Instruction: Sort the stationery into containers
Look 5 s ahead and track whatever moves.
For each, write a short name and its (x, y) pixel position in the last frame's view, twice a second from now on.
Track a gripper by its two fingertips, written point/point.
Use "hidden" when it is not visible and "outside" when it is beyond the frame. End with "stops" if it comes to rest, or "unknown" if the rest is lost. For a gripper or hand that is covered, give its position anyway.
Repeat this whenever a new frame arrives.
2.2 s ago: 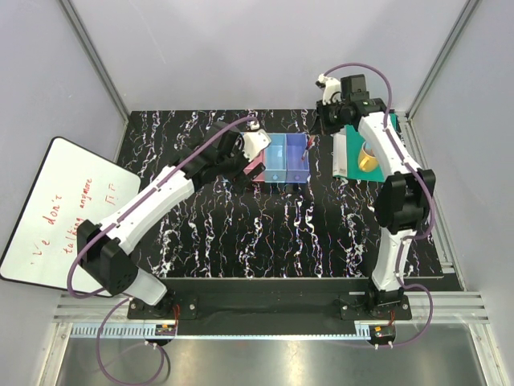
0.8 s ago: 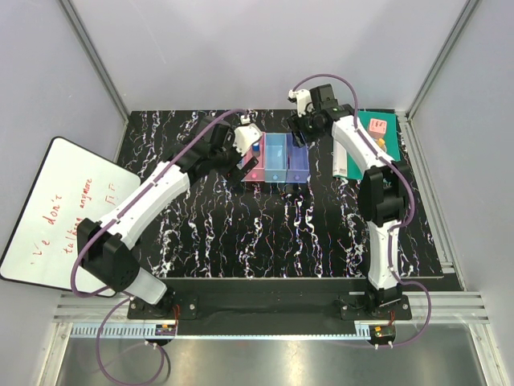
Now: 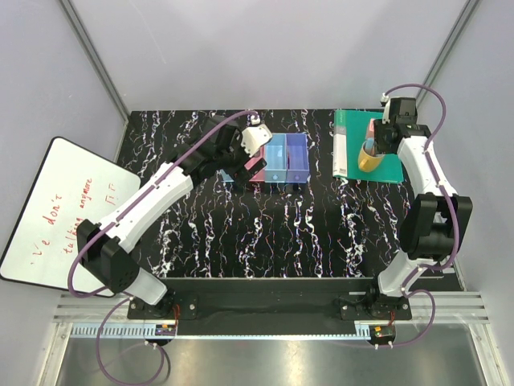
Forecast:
dark blue pen: (374, 151) (374, 151) (374, 150) (382, 136) (376, 122) (332, 132) (311, 145) (303, 155) (303, 161) (308, 162) (308, 162)
light blue highlighter: (369, 147) (369, 147) (369, 147) (370, 150) (378, 151) (380, 150) hidden hidden (380, 150) stops
robot's left gripper: (235, 150)/(252, 174) (233, 149)/(251, 173) (233, 149)/(251, 173) (234, 150)/(252, 174) (227, 154)/(245, 179) (224, 158)/(242, 183) (223, 160)/(241, 185) stops
robot's right gripper: (380, 150)/(393, 149) (376, 157)/(385, 156) (379, 154)/(382, 154) (384, 140)/(387, 139) (385, 119)/(388, 118) (333, 138)/(335, 137) (313, 135)/(315, 133) (307, 154)/(308, 152) (302, 157)/(305, 152) (299, 158)/(306, 147) (300, 138)/(303, 133)

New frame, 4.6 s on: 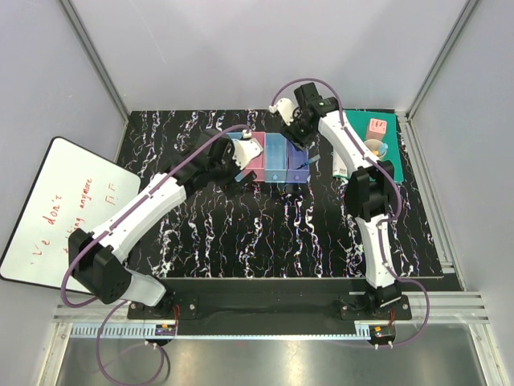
dark blue pen: (308, 162) (307, 163) (307, 163) (305, 163) (297, 160) stops
robot's left gripper: (224, 162)/(241, 186) (223, 164)/(240, 188) (222, 163)/(239, 187) (221, 163)/(238, 186) (220, 163)/(238, 187) (221, 164)/(237, 187) (228, 160)/(243, 185) (234, 159)/(248, 184) (237, 154)/(251, 180) stops
robot's right gripper: (297, 150)/(305, 139) (305, 142)/(306, 141) (318, 174)/(318, 174) (319, 166)/(319, 166) (314, 146)/(314, 146) (309, 139)/(317, 129) (378, 124)/(403, 118) (386, 144)/(399, 142) (381, 144)/(393, 143) (380, 141)/(390, 141) (379, 144)/(385, 143)

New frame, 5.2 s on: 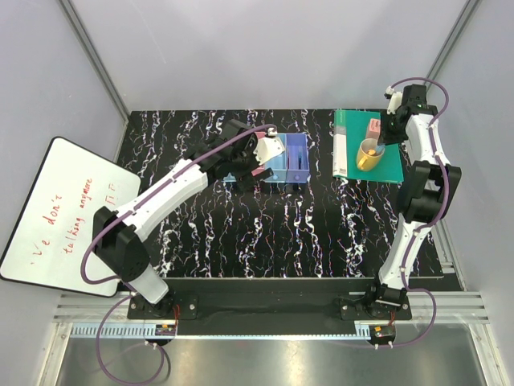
robot's left gripper: (241, 153)/(254, 179) (243, 150)/(256, 176) (245, 151)/(258, 178) (286, 133)/(296, 158) (322, 141)/(333, 164) (334, 146)/(344, 170) (286, 138)/(297, 162) (258, 133)/(272, 157) (256, 134)/(270, 158) (253, 134)/(267, 158) (251, 134)/(265, 158)
robot's right gripper: (380, 144)/(384, 144) (382, 143)/(382, 143) (381, 136)/(388, 136) (386, 136)/(411, 135) (397, 146)/(424, 147) (379, 149)/(400, 151) (362, 141)/(378, 142) (361, 142)/(376, 143) (363, 141)/(378, 142) (362, 152)/(377, 152) (367, 157)/(373, 157)

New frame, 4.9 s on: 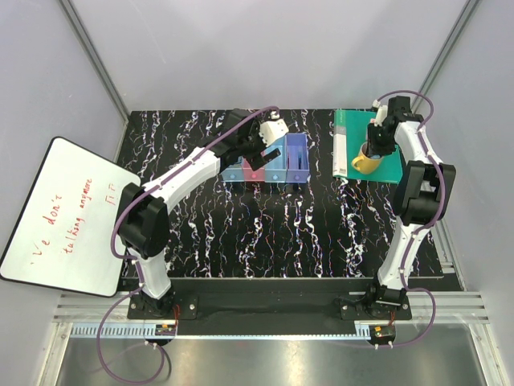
orange highlighter: (373, 152) (373, 150) (375, 138) (365, 123) (327, 124) (291, 138) (279, 151) (279, 162) stops
robot's left gripper: (251, 134)/(265, 158) (251, 134)/(265, 158) (250, 129)/(265, 154) (239, 135)/(255, 160) (217, 133)/(237, 155) (199, 133)/(223, 153) (196, 134)/(220, 154) (198, 135)/(221, 155) (199, 135)/(222, 155) (202, 138)/(224, 159) (203, 140)/(224, 161)
robot's right gripper: (367, 157)/(373, 156) (369, 153)/(375, 153) (374, 140)/(381, 140) (370, 116)/(377, 115) (321, 124)/(327, 121) (289, 142)/(294, 139) (278, 151)/(283, 148) (277, 164)/(284, 158) (278, 143)/(290, 134) (298, 151)/(300, 150) (291, 162)/(291, 161)

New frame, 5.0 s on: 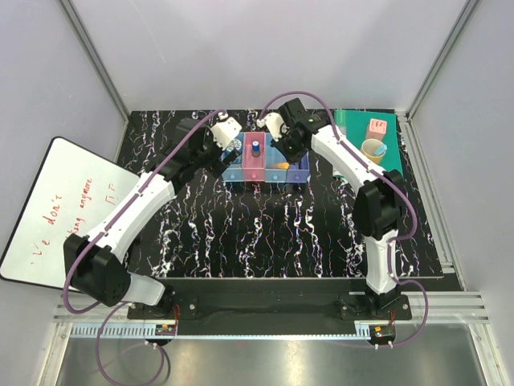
robot's left gripper: (203, 140)/(224, 161) (203, 140)/(224, 161) (203, 140)/(224, 161) (203, 142)/(224, 164) (202, 144)/(223, 165) (198, 143)/(219, 166) (196, 154)/(215, 179) (199, 155)/(217, 181) (202, 154)/(220, 180) stops
robot's right gripper: (290, 163)/(290, 162) (286, 172)/(286, 172) (284, 159)/(284, 159) (283, 154)/(283, 154) (281, 148)/(281, 148) (315, 134)/(340, 118) (383, 147)/(405, 145) (380, 142)/(396, 143) (377, 147)/(389, 148) (377, 148)/(386, 149) (375, 147)/(384, 148)

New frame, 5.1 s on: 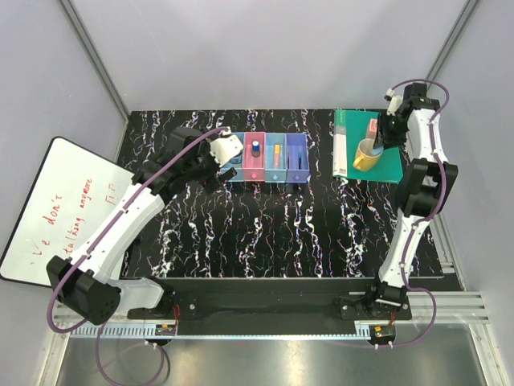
light blue highlighter: (377, 150) (374, 150) (373, 150) (372, 150) (372, 150) (373, 150) (372, 150) (369, 150) stops
robot's right gripper: (373, 147)/(382, 148) (370, 147)/(381, 147) (369, 144)/(379, 145) (368, 145)/(378, 145) (367, 146)/(380, 146) (367, 149)/(381, 149) (367, 149)/(380, 149) (362, 148)/(375, 147) (360, 148)/(373, 148) (360, 152)/(369, 151) (365, 151)/(366, 151)

